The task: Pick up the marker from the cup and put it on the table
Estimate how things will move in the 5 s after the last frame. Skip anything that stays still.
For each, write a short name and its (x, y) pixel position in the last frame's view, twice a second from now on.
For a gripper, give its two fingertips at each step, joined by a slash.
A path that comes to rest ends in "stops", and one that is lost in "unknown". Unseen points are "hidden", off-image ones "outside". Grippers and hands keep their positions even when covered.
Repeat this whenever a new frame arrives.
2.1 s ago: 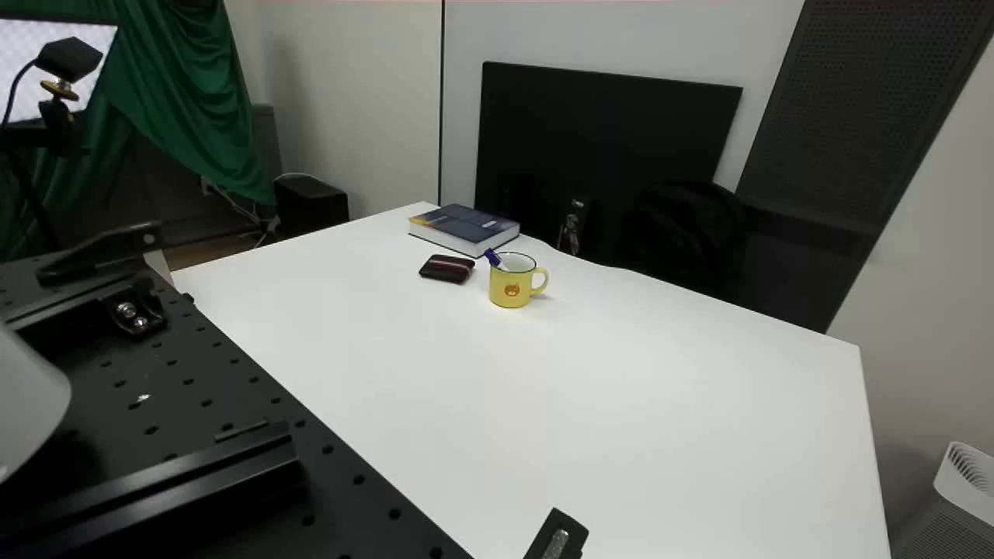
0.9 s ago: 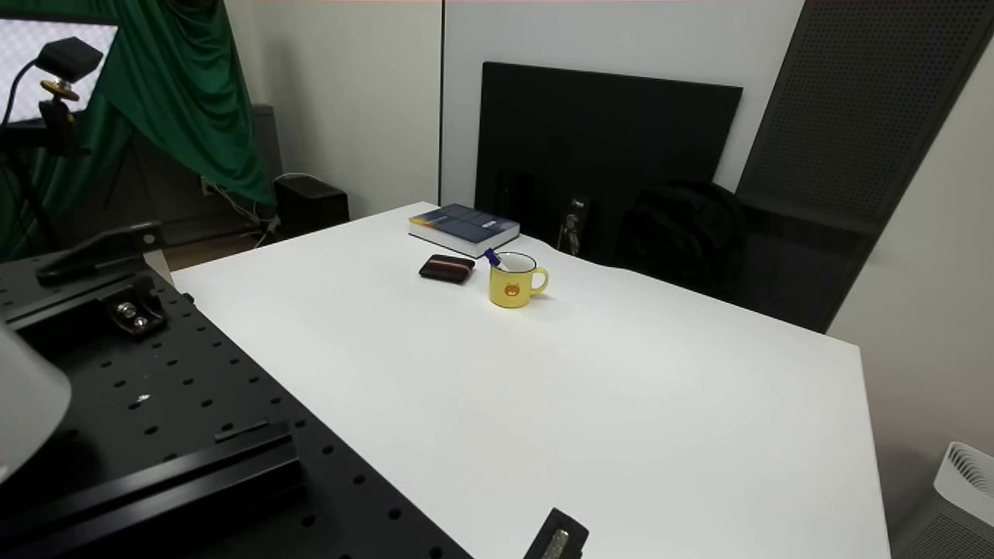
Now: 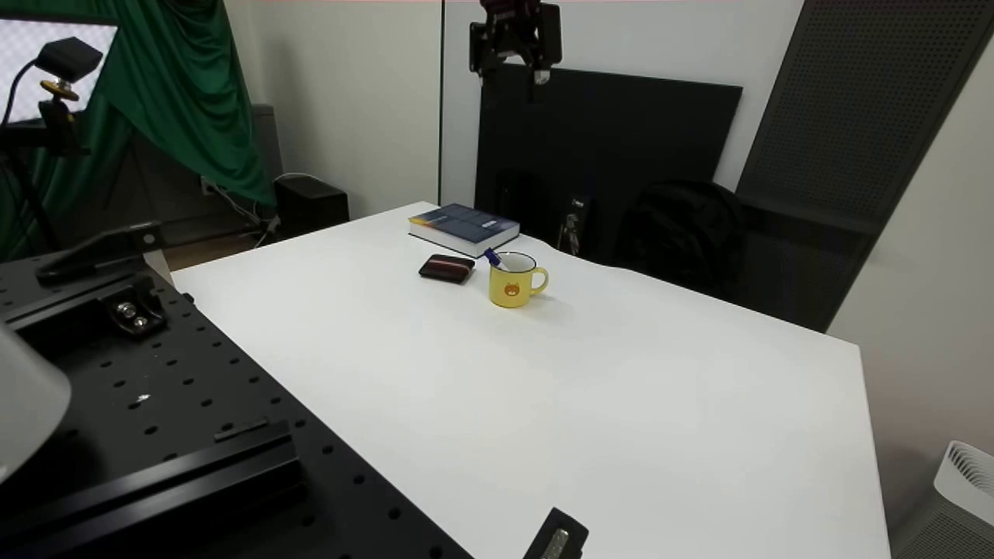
gripper: (536, 104)/(494, 105) (510, 118)/(473, 116) (515, 118)/(476, 117) (518, 147)/(477, 150) (525, 172)/(485, 175) (517, 195)/(480, 198) (518, 214)/(482, 217) (516, 217)/(484, 220) (518, 226)/(489, 229) (515, 236)/(487, 238) (513, 236)/(486, 238)

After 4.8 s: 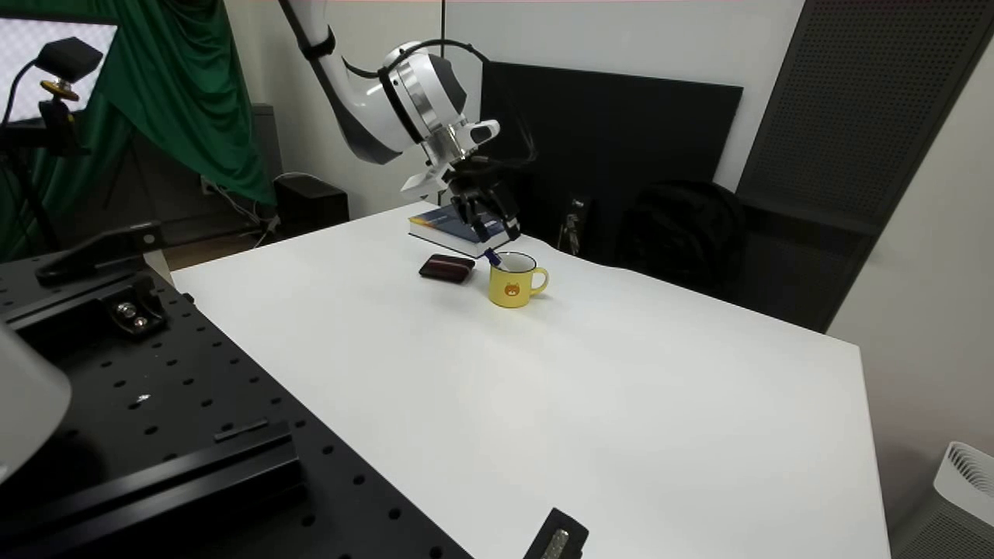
white marker with blue cap: (505, 272) (505, 272) (505, 272) (505, 272) (505, 272) (505, 272) (505, 272) (517, 278) (524, 279) (530, 261) (528, 242)
yellow mug: (514, 279) (514, 279) (514, 279) (514, 279) (514, 279) (514, 279) (514, 279) (525, 288) (530, 292) (536, 290) (539, 287)
gripper: (514, 236)/(486, 238) (510, 238)/(482, 240) (505, 244)/(480, 245) (506, 248)/(482, 248) (505, 249)/(482, 249) (510, 249)/(488, 248) (509, 257)/(497, 257) (510, 260)/(506, 261) (517, 259)/(513, 260) (522, 241)/(518, 242) (528, 217)/(523, 219)

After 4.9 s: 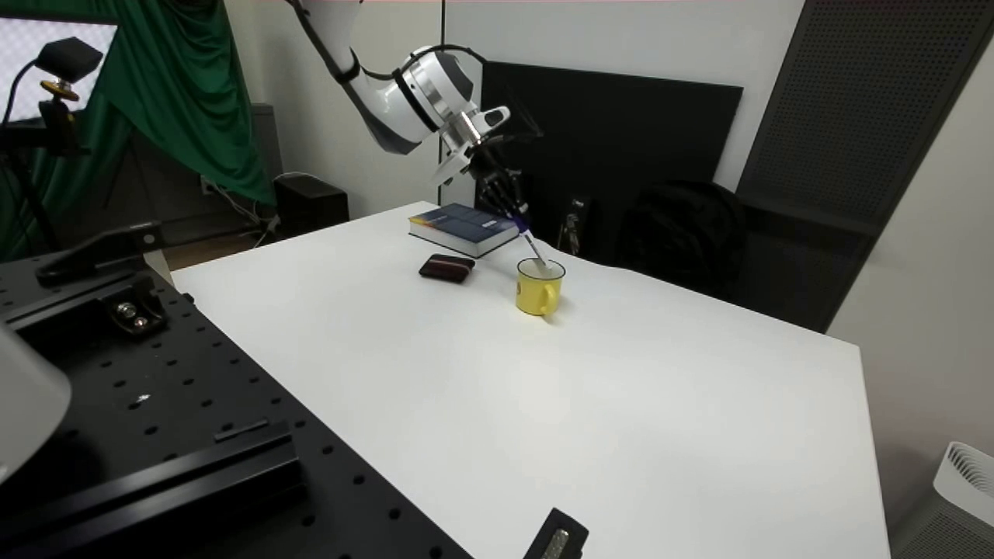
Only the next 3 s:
white marker with blue cap: (531, 242) (505, 238) (477, 239) (443, 269) (408, 300) (405, 303) (401, 305)
gripper: (527, 221)/(522, 223) (526, 200)/(521, 202) (477, 220)/(471, 220) (428, 238)/(422, 236) (423, 269)/(416, 265) (435, 280)/(423, 275) (458, 258)/(428, 249)

